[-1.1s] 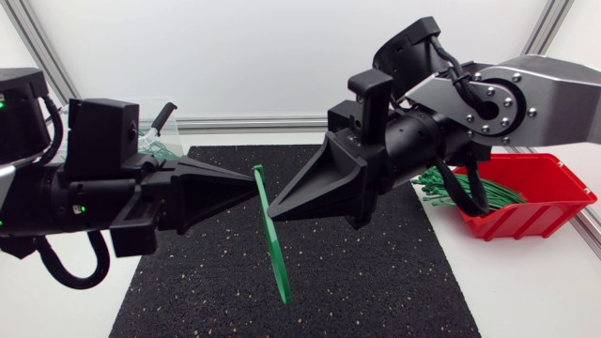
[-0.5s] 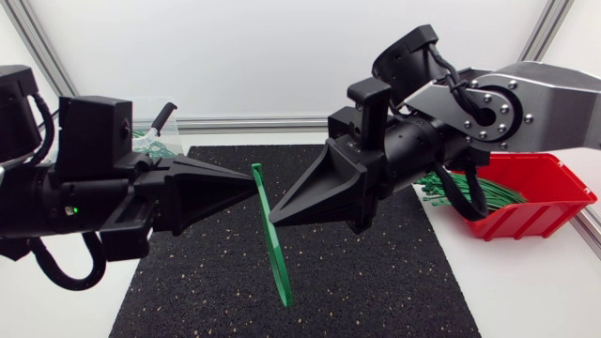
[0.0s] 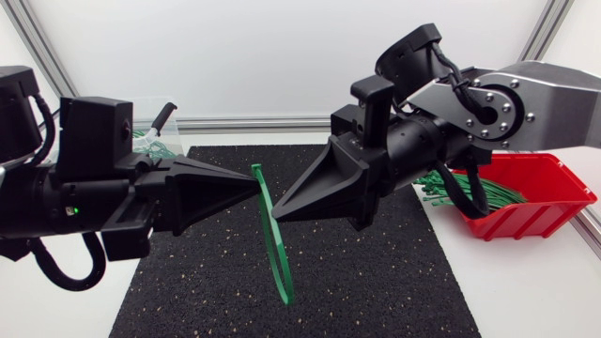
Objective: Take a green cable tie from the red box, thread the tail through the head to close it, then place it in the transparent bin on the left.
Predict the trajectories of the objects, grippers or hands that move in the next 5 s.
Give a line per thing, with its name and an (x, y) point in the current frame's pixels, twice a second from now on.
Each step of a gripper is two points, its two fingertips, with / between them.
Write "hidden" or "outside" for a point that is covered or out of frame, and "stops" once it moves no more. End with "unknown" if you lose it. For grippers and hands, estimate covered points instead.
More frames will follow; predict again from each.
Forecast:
green cable tie: (274, 234) (275, 232) (284, 233) (286, 238) (285, 249) (279, 259) (277, 274) (276, 280) (281, 286) (276, 280) (226, 223)
left gripper: (260, 182)/(260, 190) (262, 180)/(262, 188) (269, 187)/(269, 192) (271, 193)/(271, 198) (274, 207)/(274, 212) (269, 219)/(269, 224) (269, 236)/(269, 241) (269, 243)/(269, 248) (274, 254)/(274, 259) (270, 252)/(270, 257) (219, 203)/(220, 207)
right gripper: (272, 212)/(277, 220) (272, 210)/(277, 218) (279, 202)/(284, 209) (278, 201)/(283, 209) (275, 199)/(281, 210) (267, 185)/(278, 214) (258, 195)/(271, 224) (254, 209)/(263, 227) (255, 215)/(261, 225) (257, 216)/(262, 223) (266, 205)/(272, 213)

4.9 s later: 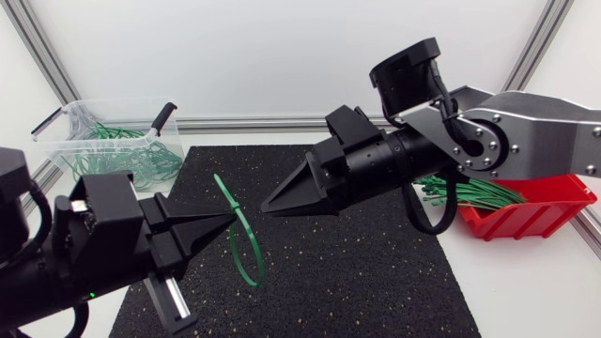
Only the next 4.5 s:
green cable tie: (242, 235) (163, 176) (105, 95) (100, 106) (113, 137) (114, 142) (115, 146) stops
left gripper: (236, 214)/(237, 218) (150, 157)/(151, 161) (90, 78)/(92, 82) (71, 94)/(97, 87) (68, 139)/(112, 128) (57, 159)/(105, 152) (45, 179)/(98, 177) (51, 203)/(104, 202) (55, 212)/(107, 211) (66, 215)/(116, 214)
right gripper: (262, 207)/(269, 215) (282, 201)/(285, 207) (307, 204)/(310, 208) (326, 207)/(329, 211) (358, 207)/(370, 207) (402, 202)/(428, 198) (446, 197)/(486, 188) (464, 200)/(512, 192) (471, 203)/(521, 199) (473, 203)/(522, 201)

